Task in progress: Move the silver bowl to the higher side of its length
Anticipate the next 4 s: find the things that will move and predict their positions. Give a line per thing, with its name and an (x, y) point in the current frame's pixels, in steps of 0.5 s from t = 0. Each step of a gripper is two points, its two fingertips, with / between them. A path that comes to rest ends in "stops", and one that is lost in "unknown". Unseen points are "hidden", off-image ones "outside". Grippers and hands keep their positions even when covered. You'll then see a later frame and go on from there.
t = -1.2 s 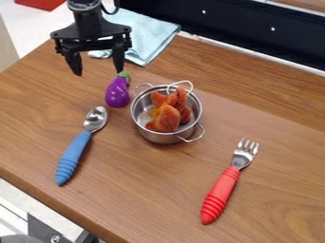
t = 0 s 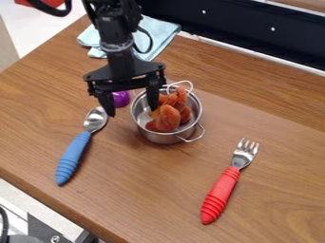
silver bowl with handles: (167, 113) (167, 113) (171, 114) (167, 110) (152, 112) (138, 131) (125, 150) (132, 157) (133, 159)
orange plush toy: (169, 110) (169, 109) (172, 110) (168, 106) (152, 108) (138, 128) (128, 149) (133, 155) (135, 157)
black robot gripper: (112, 116)/(153, 110) (120, 123)/(154, 119) (132, 126)/(149, 124) (129, 121)/(139, 119) (113, 120)/(121, 119) (98, 136)/(106, 137) (87, 154)/(95, 156) (84, 150)/(101, 150) (68, 123)/(104, 119)

